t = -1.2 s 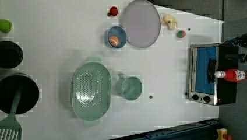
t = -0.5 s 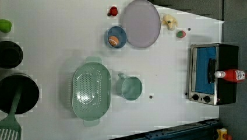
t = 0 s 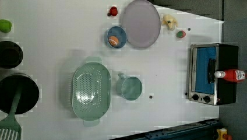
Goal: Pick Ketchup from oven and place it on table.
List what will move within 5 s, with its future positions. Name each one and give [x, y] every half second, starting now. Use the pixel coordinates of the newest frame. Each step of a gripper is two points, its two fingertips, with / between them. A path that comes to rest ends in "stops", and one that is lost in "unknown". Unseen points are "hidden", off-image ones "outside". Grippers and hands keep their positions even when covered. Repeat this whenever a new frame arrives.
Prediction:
red ketchup bottle: [232, 75] [232, 75] [232, 77] [232, 78] [233, 78] [236, 74] hidden hidden [223, 55] [177, 71] [161, 78]
robot gripper: outside outside [235, 71]/[237, 85] [235, 71]/[238, 86] [236, 69]/[238, 86] [237, 66]/[240, 82] outside outside [217, 43]/[234, 56] [171, 62]/[184, 73] [156, 71]/[167, 82]

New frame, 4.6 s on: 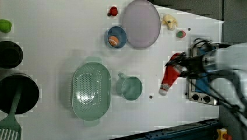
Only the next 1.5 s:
red ketchup bottle: [172, 72] [159, 79] [155, 79] [155, 78]
robot gripper: [166, 65]/[178, 75] [155, 72]/[166, 83] [158, 65]/[166, 78] [192, 51]/[199, 70]

